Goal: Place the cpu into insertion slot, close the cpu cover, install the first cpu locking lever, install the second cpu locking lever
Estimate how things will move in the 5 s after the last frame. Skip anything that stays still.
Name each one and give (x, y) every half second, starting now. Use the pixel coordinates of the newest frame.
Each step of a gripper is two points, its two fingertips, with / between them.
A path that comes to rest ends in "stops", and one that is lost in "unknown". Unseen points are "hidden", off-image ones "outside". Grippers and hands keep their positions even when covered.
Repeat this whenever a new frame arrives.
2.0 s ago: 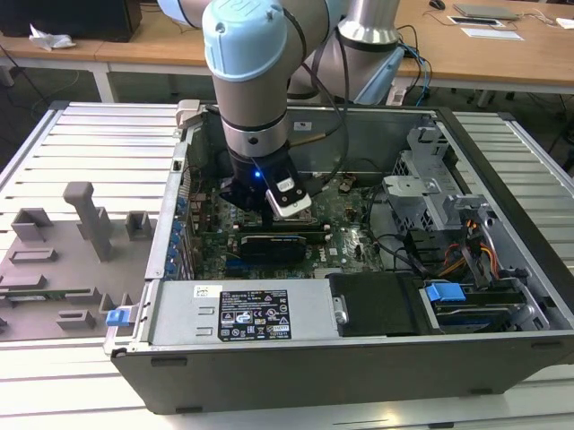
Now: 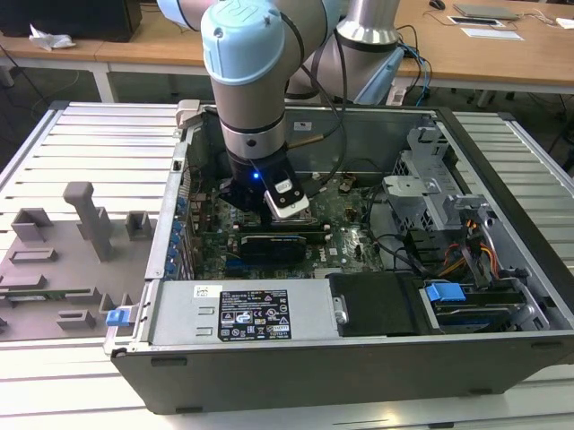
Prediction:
gripper: (268, 223)/(268, 223) (267, 222)/(266, 222) (266, 222)/(266, 222) (266, 223)/(265, 223) (265, 223)/(265, 223) (265, 223)/(265, 223) (265, 223)/(265, 223) (265, 220)/(265, 220) (266, 217)/(266, 217) (273, 218)/(273, 218) (285, 218)/(284, 218)

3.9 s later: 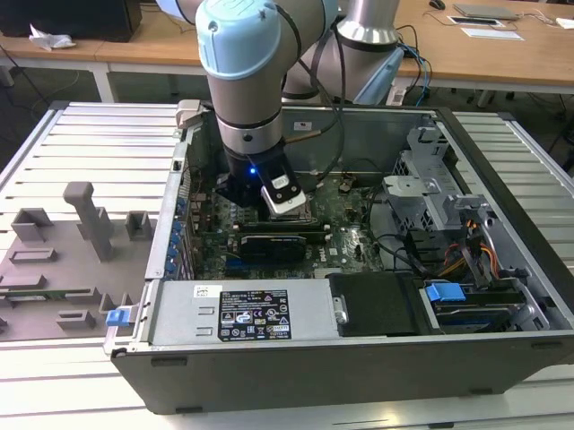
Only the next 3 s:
gripper: (266, 217)/(265, 217) (271, 218)/(270, 218) (283, 218)/(282, 218) (287, 216)/(287, 216) (288, 209)/(288, 209) (288, 202)/(288, 202) (289, 196)/(288, 196)

